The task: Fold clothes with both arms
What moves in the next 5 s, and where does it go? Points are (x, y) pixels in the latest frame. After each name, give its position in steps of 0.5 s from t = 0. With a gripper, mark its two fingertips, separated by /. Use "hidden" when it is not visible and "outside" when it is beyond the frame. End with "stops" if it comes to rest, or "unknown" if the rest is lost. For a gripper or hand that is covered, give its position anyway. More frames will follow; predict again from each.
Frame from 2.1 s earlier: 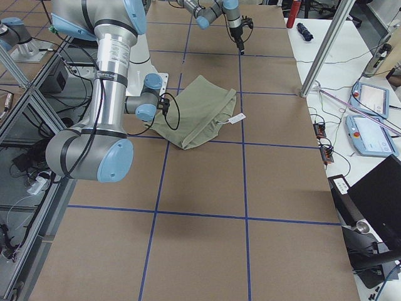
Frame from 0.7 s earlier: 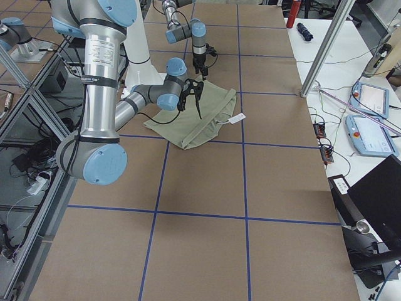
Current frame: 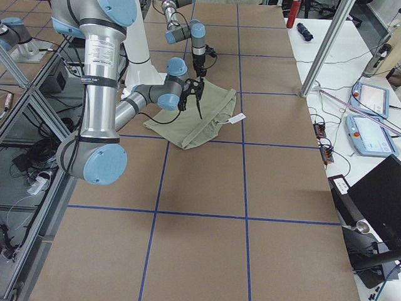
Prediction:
olive green shirt: (194, 112) (201, 107) (208, 103) (219, 99) (231, 96) stops
robot's left gripper: (198, 77)/(202, 81) (202, 78)/(202, 78) (221, 69)/(221, 70) (245, 68)/(245, 69) (264, 73)/(264, 74) (268, 77)/(269, 78) (268, 66)/(272, 71) (255, 53)/(259, 59) (235, 47)/(237, 52) (231, 46)/(232, 52) (229, 48)/(231, 54)
robot's right gripper: (189, 94)/(185, 109) (190, 94)/(186, 109) (193, 93)/(189, 108) (195, 93)/(191, 108) (197, 93)/(193, 108) (198, 94)/(193, 109) (203, 97)/(199, 112) (211, 95)/(209, 107) (210, 95)/(211, 105) (201, 98)/(203, 107) (196, 101)/(199, 110)

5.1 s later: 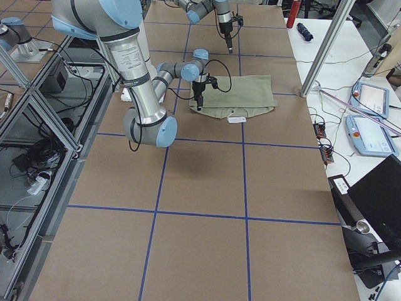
robot's right gripper: (196, 102)/(199, 110) (195, 104)/(198, 113) (196, 108)/(199, 117) (196, 112)/(199, 121) (205, 103)/(209, 112) (218, 102)/(223, 110) (221, 106)/(226, 114) (223, 111)/(228, 119) (226, 111)/(231, 121) (239, 103)/(244, 111) (249, 103)/(254, 111)

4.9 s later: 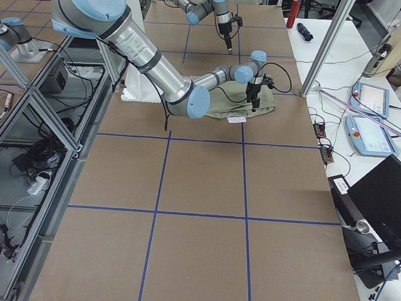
robot's left gripper: (229, 50)/(230, 55) (230, 49)/(231, 53) (230, 48)/(231, 53) (230, 48)/(231, 53) (230, 48)/(231, 53) (227, 48)/(228, 52) (204, 61)/(210, 64) (187, 71)/(194, 76) (188, 74)/(196, 80) (191, 76)/(198, 81) (192, 77)/(197, 81)
robot's right gripper: (248, 103)/(253, 112) (250, 104)/(255, 112) (253, 106)/(258, 115) (257, 114)/(263, 123) (261, 105)/(267, 114) (256, 94)/(261, 104) (230, 88)/(232, 100) (216, 92)/(216, 105) (214, 95)/(214, 108) stops

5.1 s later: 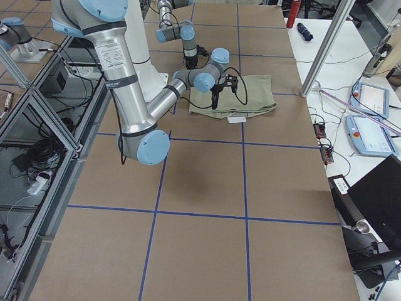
robot's left gripper: (192, 77)/(197, 81) (193, 79)/(195, 81) (193, 79)/(194, 81) (193, 79)/(193, 79) (192, 78)/(192, 78) (191, 77)/(191, 77) (191, 77)/(191, 77) (191, 77)/(191, 77) (191, 77)/(191, 77) (191, 76)/(191, 76) (188, 72)/(189, 72)
robot's right gripper: (214, 96)/(214, 109) (214, 96)/(213, 109) (214, 97)/(213, 109) (211, 96)/(209, 108) (202, 92)/(194, 102) (198, 99)/(189, 108) (198, 103)/(189, 111) (198, 105)/(189, 114) (195, 107)/(191, 112) (194, 106)/(192, 107) (191, 97)/(190, 98)

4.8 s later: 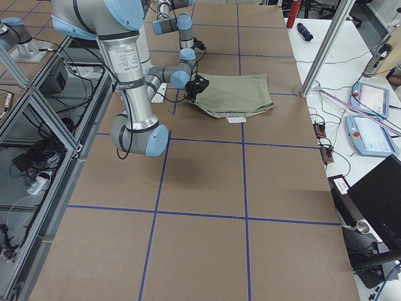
olive green shirt: (231, 94) (224, 93) (218, 92) (215, 92) (219, 92) (223, 93) (226, 92) stops
robot's left gripper: (191, 75)/(191, 75) (179, 67)/(179, 67) (173, 63)/(173, 64) (193, 61)/(193, 61) (211, 67)/(211, 67) (229, 70)/(229, 70) (249, 62)/(251, 64) (250, 52)/(254, 57) (248, 31)/(250, 36) (244, 4)/(241, 12) outside
robot's right gripper: (194, 101)/(193, 102) (182, 91)/(182, 92) (175, 85)/(175, 86) (196, 88)/(195, 89) (219, 91)/(219, 92) (233, 96)/(232, 97) (245, 96)/(242, 100) (260, 94)/(254, 106) (270, 119)/(267, 133) (268, 161)/(271, 179) (248, 195)/(253, 217)

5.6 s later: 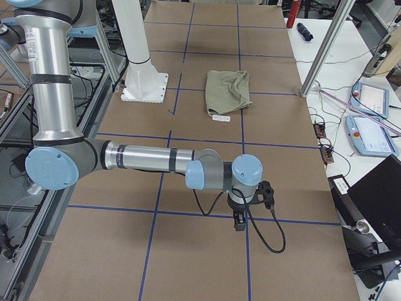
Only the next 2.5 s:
robot's right gripper: (233, 203)/(237, 226) (229, 196)/(229, 219) (222, 195)/(221, 218) (225, 193)/(225, 215) stops

